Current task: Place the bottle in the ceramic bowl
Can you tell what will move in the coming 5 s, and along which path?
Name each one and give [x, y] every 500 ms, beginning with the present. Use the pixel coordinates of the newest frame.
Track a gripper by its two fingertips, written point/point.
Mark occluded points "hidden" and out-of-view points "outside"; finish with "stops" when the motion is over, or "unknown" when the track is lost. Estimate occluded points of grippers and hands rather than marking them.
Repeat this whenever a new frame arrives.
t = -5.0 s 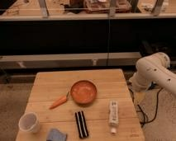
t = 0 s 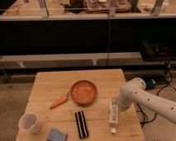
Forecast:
robot's right gripper: [120, 118]/[112, 100] [120, 119]/[110, 101] [123, 118]/[104, 107] [128, 117]/[108, 112] [124, 119]/[104, 113] [124, 120]/[105, 114] [125, 121]/[106, 114] [124, 121]/[105, 114] [118, 119]/[109, 116] [115, 118]/[113, 117] [116, 116]/[114, 116]

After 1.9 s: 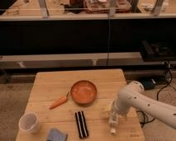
white plastic bottle: [114, 117] [114, 117] [114, 117] [114, 117] [114, 118] [115, 117] [116, 117] stops
robot's right gripper: [124, 118]/[104, 113] [125, 120]/[106, 114] [125, 120]/[106, 114] [123, 120]/[105, 114] [119, 120]/[108, 116] [115, 118]/[113, 117] [116, 116]/[114, 115] stops

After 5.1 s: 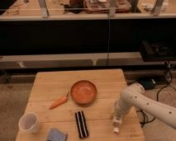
white plastic bottle: [117, 117] [117, 117] [117, 117] [117, 117] [117, 117] [117, 117] [117, 117] [117, 117] [117, 117] [117, 117] [117, 113]
robot's right gripper: [116, 116]/[114, 116] [116, 116]/[114, 116] [116, 116]/[114, 116] [116, 116]/[114, 116] [116, 116]/[114, 116] [116, 116]/[114, 116] [116, 116]/[114, 116] [116, 116]/[114, 116] [116, 116]/[114, 116] [116, 116]/[114, 116] [116, 113]/[114, 112]

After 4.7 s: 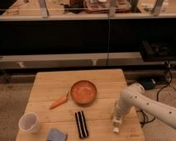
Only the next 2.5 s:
white plastic bottle: [117, 117] [116, 111] [116, 105] [114, 100] [110, 97] [107, 93]
robot's right gripper: [116, 116]/[114, 116] [116, 111]/[114, 111] [115, 105]/[113, 104] [114, 102]/[111, 101] [108, 96]/[106, 95] [104, 93]/[102, 93]

